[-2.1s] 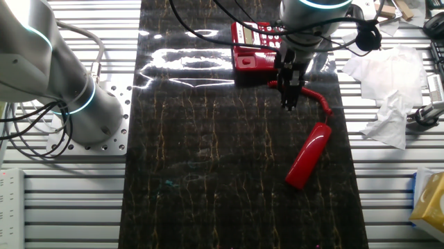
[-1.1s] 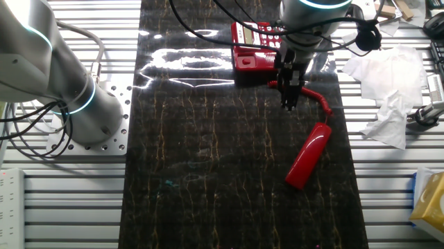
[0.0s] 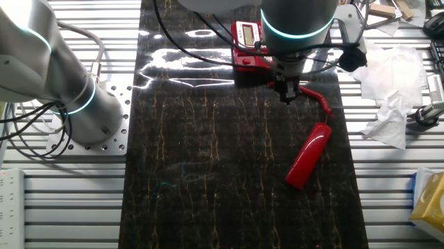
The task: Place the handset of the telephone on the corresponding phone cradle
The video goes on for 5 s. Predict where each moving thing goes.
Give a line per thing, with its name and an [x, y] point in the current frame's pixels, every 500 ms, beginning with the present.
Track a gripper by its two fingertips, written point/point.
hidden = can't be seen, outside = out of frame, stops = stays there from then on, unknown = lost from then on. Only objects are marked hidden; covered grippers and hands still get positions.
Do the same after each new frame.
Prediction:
gripper: [282, 82]/[285, 97] [283, 81]/[285, 96] [284, 82]/[288, 96] [290, 84]/[294, 97] [293, 91]/[299, 104] [297, 101]/[302, 115] [301, 111]/[307, 125] [309, 120]/[315, 134] [313, 126]/[319, 140] [311, 131]/[318, 145] [311, 134]/[317, 147]

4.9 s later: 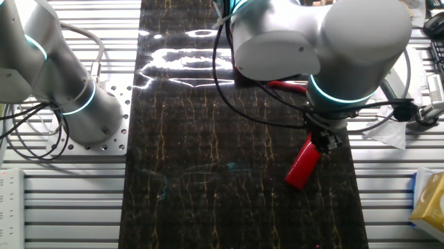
gripper: [311, 133]/[317, 147] [310, 135]/[317, 148] [312, 138]/[316, 145] [310, 134]/[317, 148] [310, 135]/[317, 148] [311, 139]/[321, 156] [314, 138]/[331, 169] [318, 143]/[334, 169] [318, 141]/[333, 167] [313, 132]/[331, 165] [312, 135]/[329, 159]

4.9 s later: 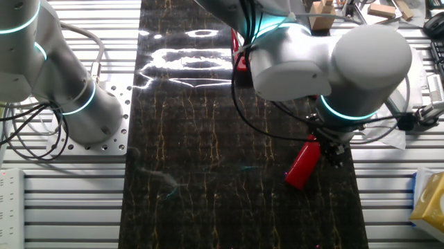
red telephone handset: [309, 156] [309, 156] [309, 156] [309, 156] [308, 156] [305, 156] [304, 153] [306, 143] [307, 131] [307, 118] [307, 105]
gripper: [312, 134]/[329, 160] [306, 132]/[330, 157] [303, 136]/[325, 156] [299, 139]/[322, 158] [300, 141]/[322, 160] [302, 142]/[319, 157] [305, 142]/[317, 153] [309, 131]/[319, 144] [314, 121]/[321, 136] [316, 111]/[319, 126] [314, 98]/[315, 113]

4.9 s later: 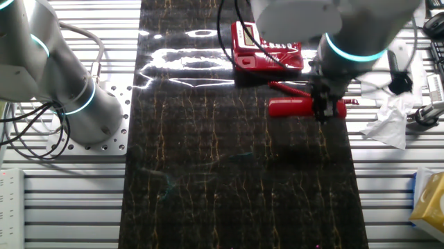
red telephone handset: [307, 107] [305, 96] [302, 85] [303, 79] [306, 75] [306, 74] [306, 75] [304, 75] [301, 74] [297, 74] [291, 65]
gripper: [315, 100]/[316, 115] [313, 86]/[313, 101] [310, 79]/[310, 93] [314, 69]/[314, 83] [314, 69]/[314, 83] [313, 69]/[315, 83] [312, 69]/[317, 83] [310, 69]/[316, 83] [309, 70]/[314, 83] [303, 68]/[306, 81] [298, 59]/[300, 72]

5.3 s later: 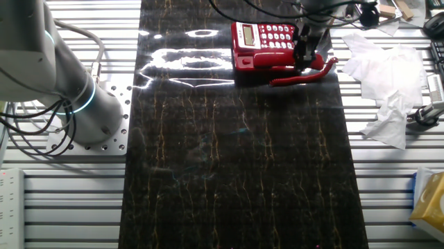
red telephone handset: [288, 59] [285, 58] [281, 55] [281, 55] [281, 55] [281, 55] [280, 56] [279, 56] [277, 56] [275, 56] [271, 55]
gripper: [296, 55]/[297, 69] [291, 52]/[291, 65] [289, 51]/[289, 64] [288, 50]/[289, 64] [288, 50]/[289, 64] [287, 51]/[288, 64] [287, 51]/[289, 64] [286, 52]/[290, 64] [285, 51]/[289, 64] [281, 53]/[284, 65] [277, 50]/[278, 63]

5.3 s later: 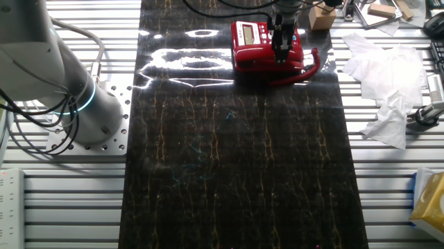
gripper: [276, 49]/[278, 62] [276, 51]/[278, 63] [278, 51]/[280, 63] [279, 52]/[281, 65] [279, 52]/[281, 65] [279, 52]/[281, 64] [279, 52]/[281, 64] [280, 53]/[282, 65] [280, 54]/[282, 66] [280, 51]/[283, 68] [283, 50]/[287, 67]

